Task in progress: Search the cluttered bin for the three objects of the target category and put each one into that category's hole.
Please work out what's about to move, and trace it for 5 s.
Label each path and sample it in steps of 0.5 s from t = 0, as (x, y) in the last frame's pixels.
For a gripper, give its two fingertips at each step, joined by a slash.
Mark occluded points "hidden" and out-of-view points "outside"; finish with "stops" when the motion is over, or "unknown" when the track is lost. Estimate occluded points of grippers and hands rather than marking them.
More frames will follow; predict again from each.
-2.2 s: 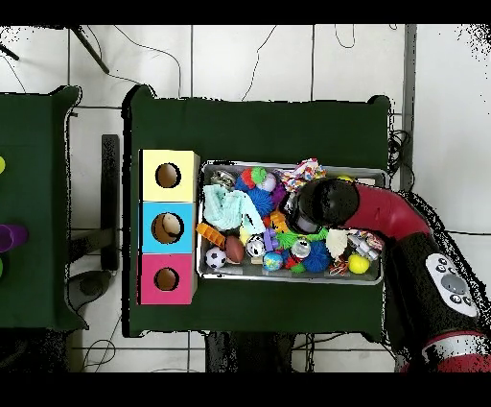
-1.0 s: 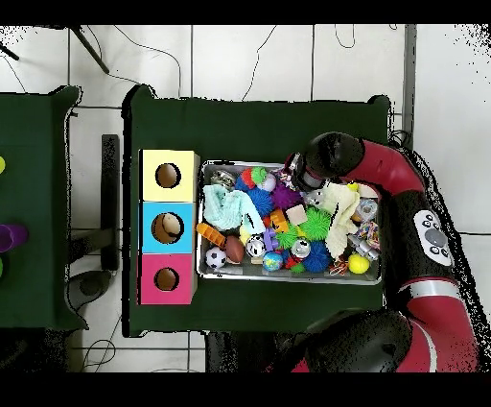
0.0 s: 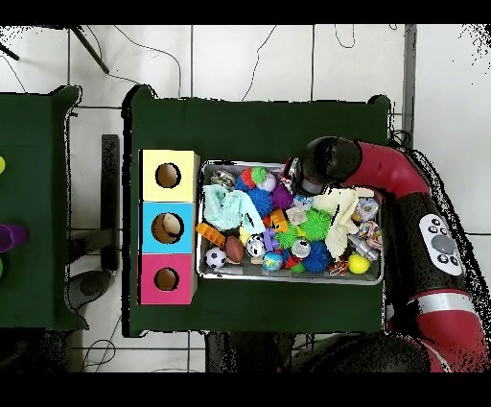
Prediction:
gripper: (290, 176)/(304, 182) (300, 165)/(315, 171) (300, 165)/(315, 170) (296, 168)/(311, 172) (295, 170)/(310, 175) (304, 176)/(319, 181) (306, 179)/(320, 184) (302, 178)/(317, 183) (301, 178)/(315, 183) (308, 181)/(308, 181) (308, 181)/(308, 181)

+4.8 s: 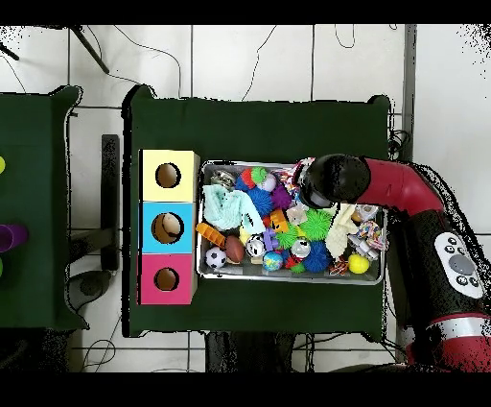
multicolored polka-dot cloth: (299, 176) (299, 176) (299, 176) (299, 176) (299, 177) (300, 176) (301, 176) (294, 182) (283, 185) (272, 195) (266, 205)
gripper: (308, 181)/(308, 181) (308, 181)/(308, 181) (308, 181)/(308, 181) (304, 182)/(304, 182) (304, 182)/(304, 182) (310, 178)/(310, 178) (313, 177)/(313, 177) (311, 176)/(311, 176) (291, 170)/(291, 170) (278, 179)/(278, 179) (274, 195)/(274, 195)

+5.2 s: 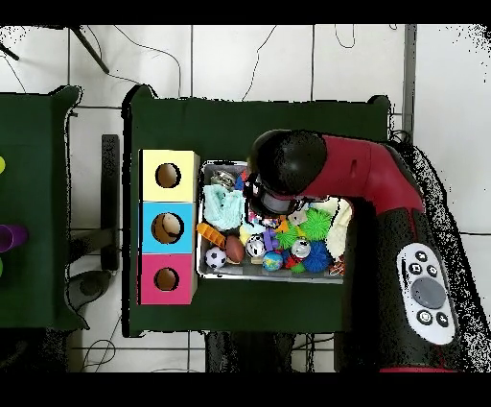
multicolored polka-dot cloth: (265, 209) (254, 215) (239, 220) (233, 224) (230, 227) (214, 229) (196, 221) (192, 215) (192, 208) (186, 202) hidden
gripper: (273, 200)/(273, 200) (263, 200)/(263, 200) (239, 208)/(239, 208) (235, 214)/(235, 214) (235, 217)/(235, 217) (219, 222)/(219, 222) (200, 219)/(200, 219) (199, 214)/(199, 214) (203, 206)/(203, 206) (196, 199)/(196, 199) (176, 202)/(176, 202)

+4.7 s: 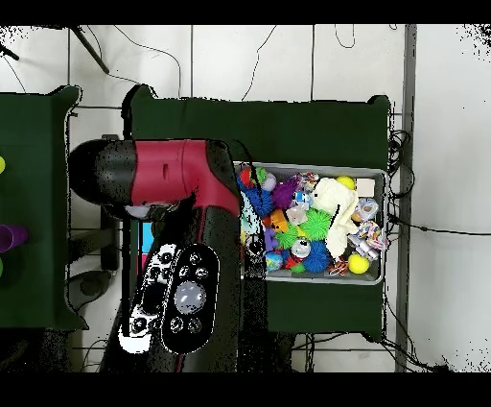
multicolored polka-dot cloth: (182, 202) hidden hidden hidden (182, 208) (180, 206) (174, 205) (163, 203) (164, 196) hidden hidden
gripper: (187, 199)/(187, 199) (171, 204)/(171, 204) (169, 205)/(169, 205) (167, 210)/(167, 210) (163, 216)/(163, 216) (159, 210)/(159, 210) (148, 200)/(148, 200) (134, 193)/(134, 193) (133, 184)/(133, 184) (155, 169)/(155, 169) (177, 155)/(177, 155)

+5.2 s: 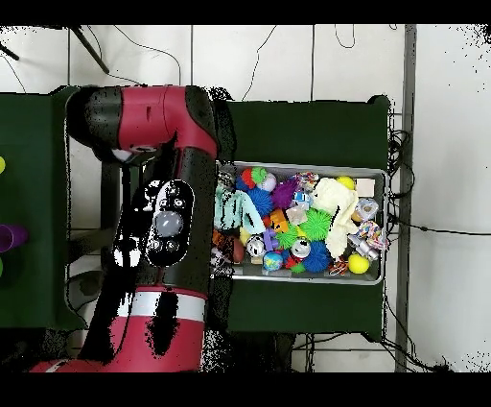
gripper: (176, 155)/(176, 155) (162, 155)/(162, 155) (147, 159)/(147, 159) (143, 158)/(143, 158) (160, 153)/(160, 153) (193, 158)/(193, 158) (203, 163)/(203, 163) (201, 163)/(201, 163) (202, 161)/(202, 161) (198, 159)/(198, 159) (193, 160)/(193, 160)

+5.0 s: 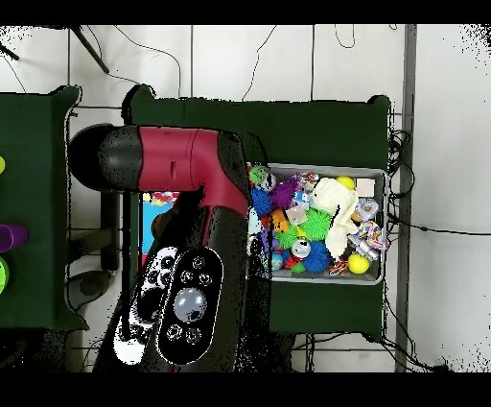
gripper: (193, 160)/(193, 160) (190, 158)/(190, 158) (197, 163)/(197, 163) (191, 171)/(191, 171) (185, 175)/(185, 175) (184, 175)/(184, 175) (181, 176)/(181, 176) stops

